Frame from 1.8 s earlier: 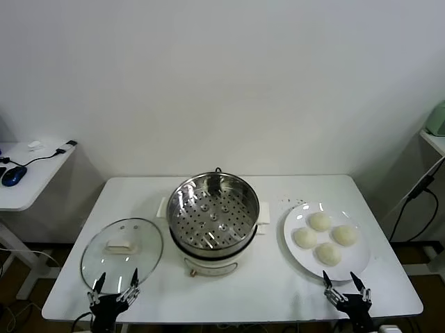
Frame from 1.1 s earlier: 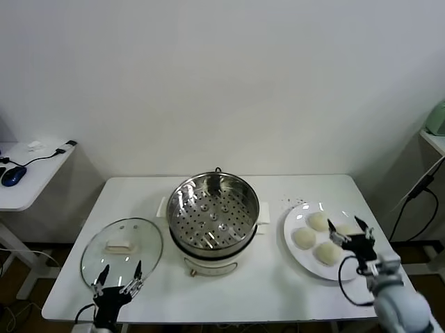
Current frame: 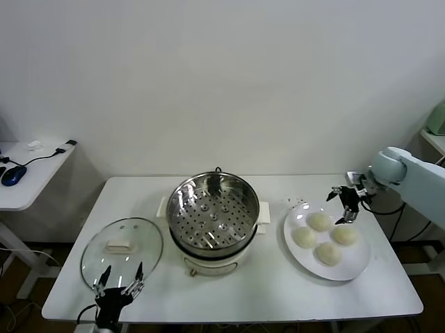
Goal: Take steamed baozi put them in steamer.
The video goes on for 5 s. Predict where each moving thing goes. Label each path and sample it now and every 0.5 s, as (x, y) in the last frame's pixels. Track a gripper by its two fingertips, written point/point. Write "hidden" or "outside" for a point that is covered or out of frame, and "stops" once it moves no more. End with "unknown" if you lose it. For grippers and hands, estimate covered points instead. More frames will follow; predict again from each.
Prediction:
white baozi: (320, 221) (320, 221) (318, 221) (307, 197) (255, 184) (220, 190) (217, 195) stops
left gripper: (111, 265)/(142, 262) (113, 265)/(144, 262) (115, 264)/(146, 262) (115, 263)/(147, 260) (117, 262)/(149, 259) (120, 262)/(152, 260) stops
right gripper: (334, 224)/(326, 201) (326, 229)/(319, 209) (321, 230)/(316, 213) (309, 205)/(304, 189) (261, 189)/(248, 175) (230, 190)/(211, 182) (231, 190)/(207, 184) (236, 187)/(206, 179) (262, 188)/(235, 174) (310, 214)/(297, 190) (316, 243)/(309, 220)

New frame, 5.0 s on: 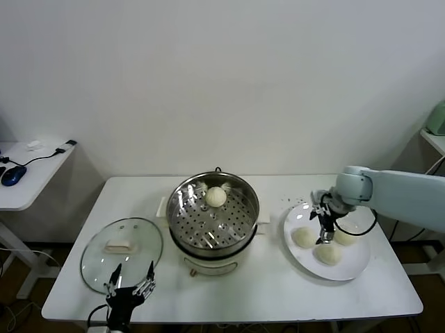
white baozi: (305, 237) (303, 228) (302, 219) (267, 198) (211, 183) (199, 200) (190, 214) stops
right gripper: (316, 243)/(309, 220) (310, 235)/(305, 215) (305, 227)/(301, 210) (269, 207)/(267, 190) (212, 193)/(213, 175) (201, 211)/(200, 192) (202, 228)/(200, 207) (250, 236)/(246, 214) (299, 244)/(292, 220) (336, 253)/(329, 228) (332, 263)/(327, 238)

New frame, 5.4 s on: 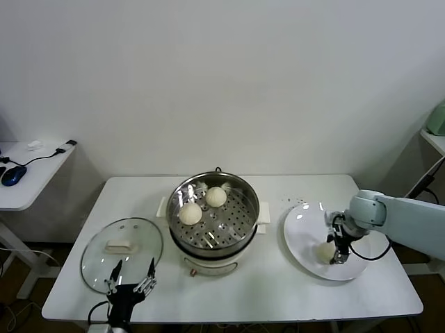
white baozi: (327, 253) (325, 226) (267, 188) (221, 213) (211, 233) (209, 234) stops
white baozi: hidden (344, 235) (344, 235) (344, 235) (344, 235) (344, 235) (344, 235) (344, 235) (344, 235) (344, 233) (331, 216)
right gripper: (330, 264)/(327, 242) (327, 236)/(323, 216) (274, 194)/(261, 178) (233, 212)/(211, 204) (234, 220)/(211, 214) (260, 201)/(238, 189) (286, 182)/(264, 163) (338, 215)/(326, 192) (350, 242)/(342, 219) (349, 243)/(343, 222) (334, 225)/(331, 206)

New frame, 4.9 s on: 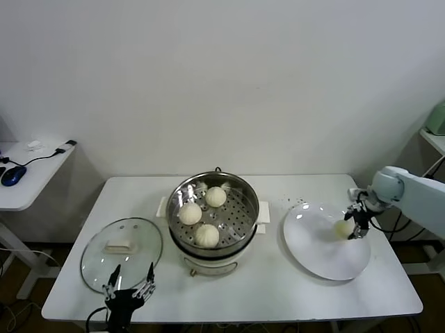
white baozi: (344, 229) (294, 179) (247, 192) (234, 212) (232, 216) stops
left gripper: (120, 264)/(152, 262) (122, 259)/(154, 257) (120, 259)/(153, 257) (119, 261)/(152, 258) (118, 259)/(151, 256) (115, 254)/(148, 252) (106, 244)/(138, 241) (83, 245)/(120, 241) (79, 250)/(109, 250) (96, 238)/(110, 251) (108, 232)/(115, 246)
right gripper: (348, 239)/(343, 220) (298, 189)/(295, 168) (252, 202)/(249, 182) (239, 221)/(236, 201) (237, 213)/(234, 192) (243, 176)/(241, 153) (271, 142)/(289, 127) (310, 185)/(333, 179) (316, 237)/(342, 235) (318, 246)/(344, 245) (317, 242)/(344, 242)

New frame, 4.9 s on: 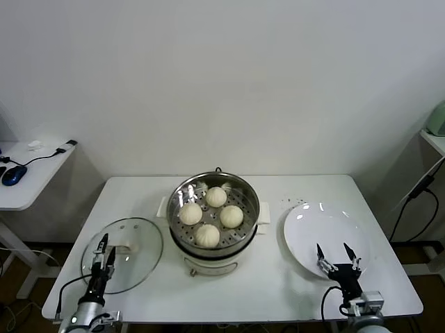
glass lid with white handle: (122, 255) (122, 255) (122, 255) (112, 245) (110, 221) (145, 209) (192, 209) (211, 211) stops
left gripper: (107, 233)/(115, 246) (113, 228)/(116, 246) (113, 238)/(115, 246) (102, 226)/(104, 235) (96, 200)/(99, 209) (134, 186)/(136, 195) (182, 184)/(184, 193) (202, 185)/(204, 194) (206, 187)/(208, 197) stops
right gripper: (317, 243)/(344, 243) (314, 238)/(342, 237) (312, 236)/(339, 234) (308, 234)/(335, 232) (308, 233)/(335, 231) (307, 235)/(335, 232) (313, 238)/(341, 235) (318, 237)/(347, 235) (322, 234)/(350, 233) (321, 234)/(349, 232) (317, 232)/(345, 231)

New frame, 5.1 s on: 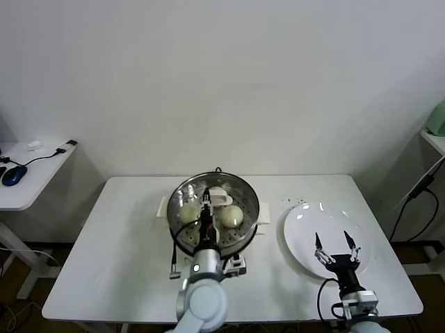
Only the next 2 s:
left gripper: (207, 188)/(208, 198) (171, 195)/(182, 202) (134, 202)/(157, 205) (105, 213)/(135, 213) (104, 236)/(131, 234)

